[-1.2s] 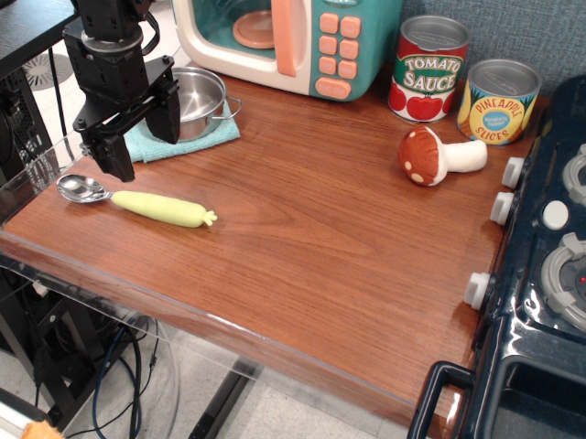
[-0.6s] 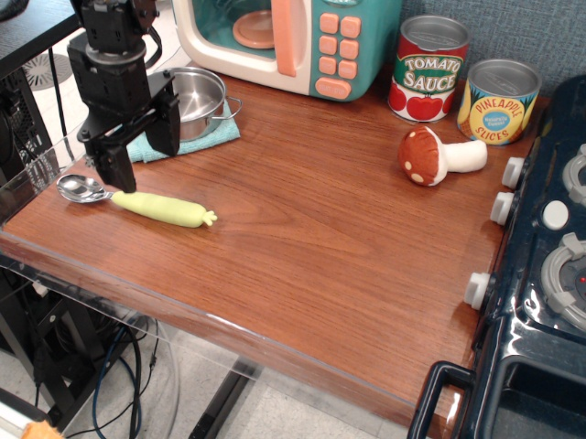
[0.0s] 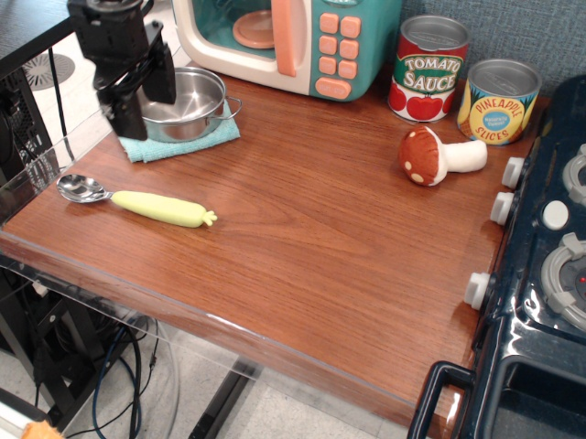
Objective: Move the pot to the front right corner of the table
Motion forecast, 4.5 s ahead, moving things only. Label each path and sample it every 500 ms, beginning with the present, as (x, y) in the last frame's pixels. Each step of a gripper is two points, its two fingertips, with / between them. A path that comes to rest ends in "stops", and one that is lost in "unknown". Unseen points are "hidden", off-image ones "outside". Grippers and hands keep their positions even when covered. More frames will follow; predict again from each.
small steel pot: (179, 103) (179, 103) (179, 103) (174, 99) (172, 108) (201, 119) (254, 155) (312, 227) (340, 264) (342, 278)
black robot gripper: (138, 139)/(168, 104) (145, 139)/(167, 106) (148, 144)/(161, 121) (157, 134)/(164, 120) (154, 138)/(161, 125) (172, 152)/(179, 140) (212, 194)/(222, 181) (261, 264)/(272, 250) (281, 301)/(298, 285) (275, 318)/(302, 299)

